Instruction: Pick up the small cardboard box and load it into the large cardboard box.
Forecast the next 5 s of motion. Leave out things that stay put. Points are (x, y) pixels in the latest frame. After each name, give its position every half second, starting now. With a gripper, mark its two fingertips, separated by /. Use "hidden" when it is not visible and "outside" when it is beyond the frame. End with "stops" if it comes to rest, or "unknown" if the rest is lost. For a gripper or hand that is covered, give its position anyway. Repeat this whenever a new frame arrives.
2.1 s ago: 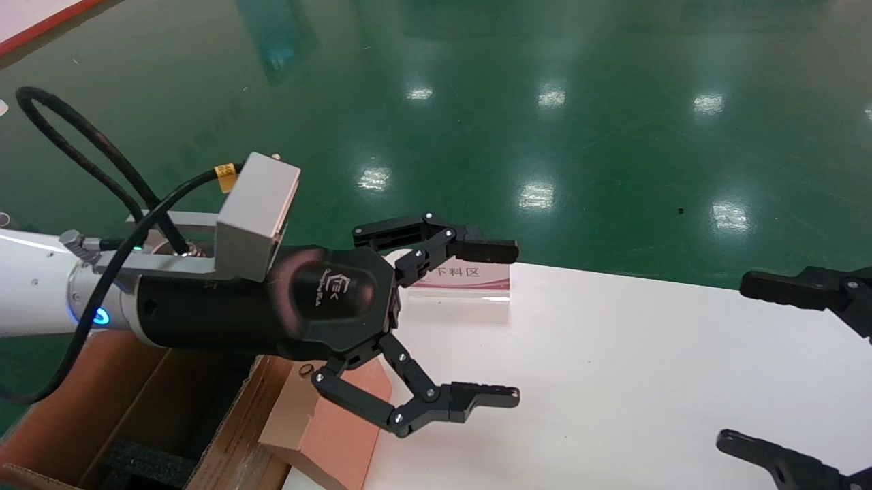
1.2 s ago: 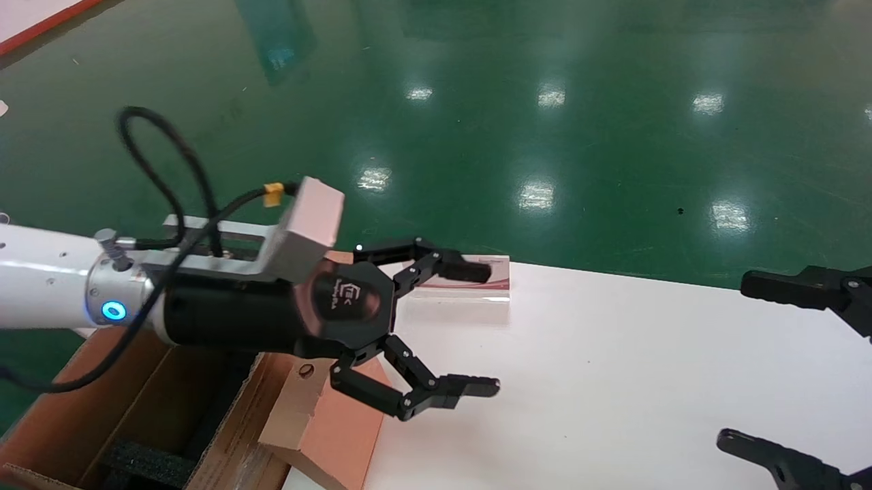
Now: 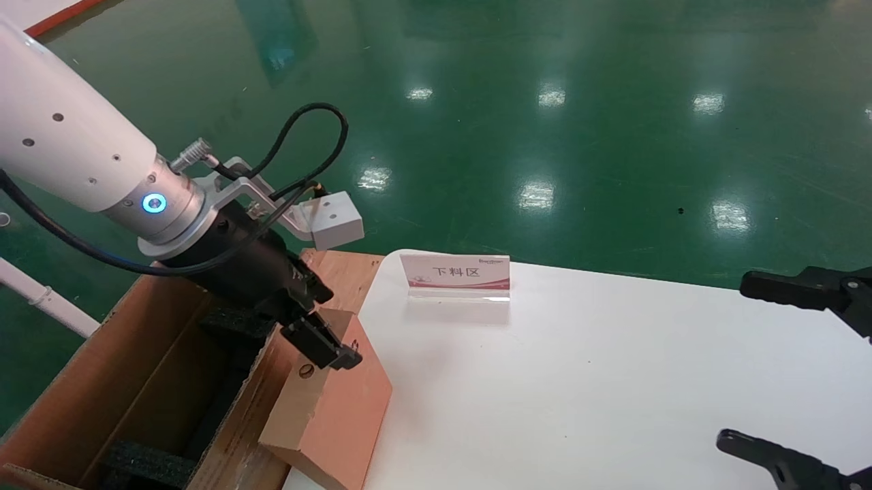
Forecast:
small cardboard box: (330, 403) (329, 403) (329, 403) (328, 403) (326, 403) (320, 403) (322, 379) (321, 234) (201, 173) (123, 278) (106, 327)
robot's left gripper: (358, 359)/(342, 305) (335, 379)/(317, 326) (329, 394)/(311, 342) (327, 404)/(310, 353) (327, 404)/(310, 353) (328, 400)/(314, 359) (333, 364)/(325, 344) (328, 201)/(319, 188) (212, 164)/(204, 150) (133, 257)/(127, 245) (119, 302)/(112, 292)
robot's right gripper: (727, 446)/(743, 282) (727, 446)/(742, 282) (727, 446)/(742, 282) (727, 446)/(743, 282) (727, 445)/(742, 282) (716, 427)/(730, 290) (700, 388)/(709, 313) (696, 357)/(699, 338) (696, 351)/(697, 343) (696, 351)/(697, 343) (696, 361)/(700, 335)

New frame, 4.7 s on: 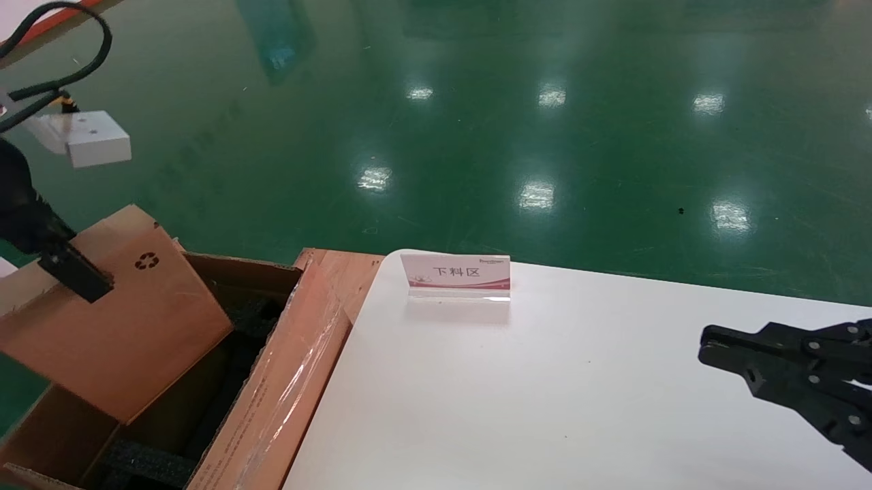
small cardboard box: (106, 316) (106, 335) (105, 345) (104, 347) (104, 344) (106, 339) (107, 340) (110, 346) (113, 353) (123, 354) (174, 397)
robot's left gripper: (123, 281)/(117, 270) (120, 309)/(112, 300) (121, 319)/(113, 310) (116, 320)/(108, 312) (120, 314)/(111, 306) (122, 310)/(113, 303) (121, 314)/(112, 307) (124, 321)/(115, 314) (125, 327)/(116, 320) (127, 328)/(114, 319) (134, 329)/(106, 309)
robot's right gripper: (696, 353)/(698, 342) (697, 372)/(703, 325) (708, 411)/(721, 299) (723, 439)/(738, 285) (727, 446)/(743, 282) stops

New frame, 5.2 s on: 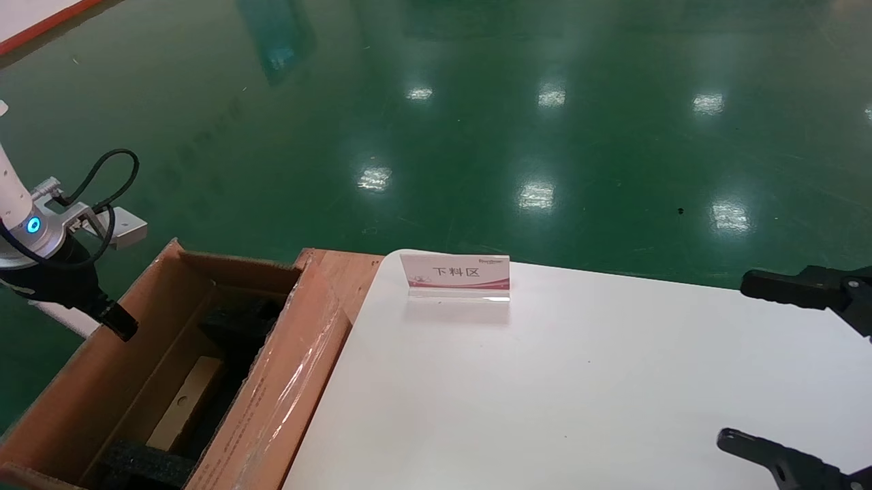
robot's left gripper: (153, 316)/(121, 291) (246, 253)/(213, 221) (338, 267)/(312, 230) (442, 324)/(425, 275) (517, 371)/(507, 300) (535, 396)/(535, 290) (514, 398)/(516, 275) stops

